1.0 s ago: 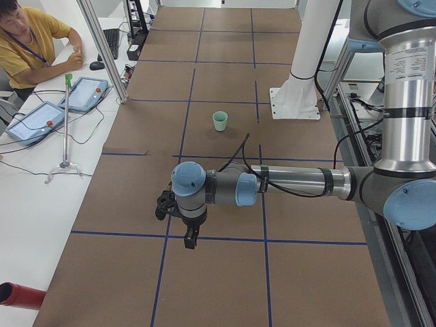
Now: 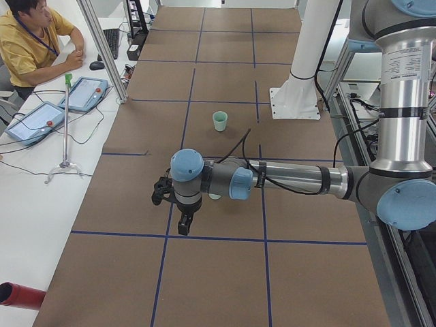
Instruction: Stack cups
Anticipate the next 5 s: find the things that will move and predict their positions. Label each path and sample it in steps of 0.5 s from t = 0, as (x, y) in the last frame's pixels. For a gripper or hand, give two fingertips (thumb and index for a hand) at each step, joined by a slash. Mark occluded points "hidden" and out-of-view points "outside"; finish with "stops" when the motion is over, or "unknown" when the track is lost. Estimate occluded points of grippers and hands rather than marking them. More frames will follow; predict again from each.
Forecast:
light green cup: (215, 190) (215, 190) (215, 190) (215, 190) (214, 186) (212, 176) (211, 166) (212, 147) (213, 126) (215, 108) (217, 107)
black robot gripper: (183, 234)/(185, 230) (189, 209)/(191, 204) (201, 205)/(203, 199) (209, 206)/(210, 199) (213, 201)/(214, 194) (212, 187)/(213, 181) (211, 173)/(211, 168) (213, 152)/(213, 147) (216, 129)/(215, 126) (218, 110)/(217, 107) (221, 109)/(219, 106)

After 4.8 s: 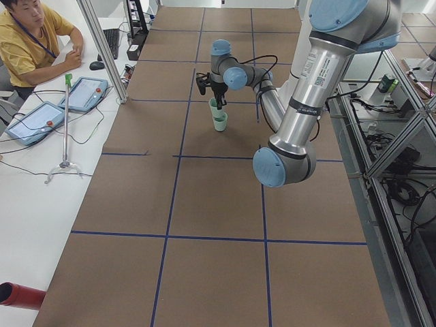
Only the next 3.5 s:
light green cup: (217, 107) (219, 109) (220, 114) (220, 119) stops
black robot gripper: (220, 109)/(219, 106) (222, 109)/(221, 107) (222, 112)/(223, 109) (220, 120)/(221, 115) (210, 144)/(210, 139) (210, 182)/(210, 177) (209, 220)/(210, 215) (208, 255)/(210, 249)
human hand on the left: (73, 50)/(80, 52) (73, 50)/(80, 52) (73, 50)/(80, 52) (65, 43)/(71, 43) (34, 15)/(37, 9) (32, 16)/(36, 11) (31, 18)/(34, 13) (29, 19)/(33, 14)

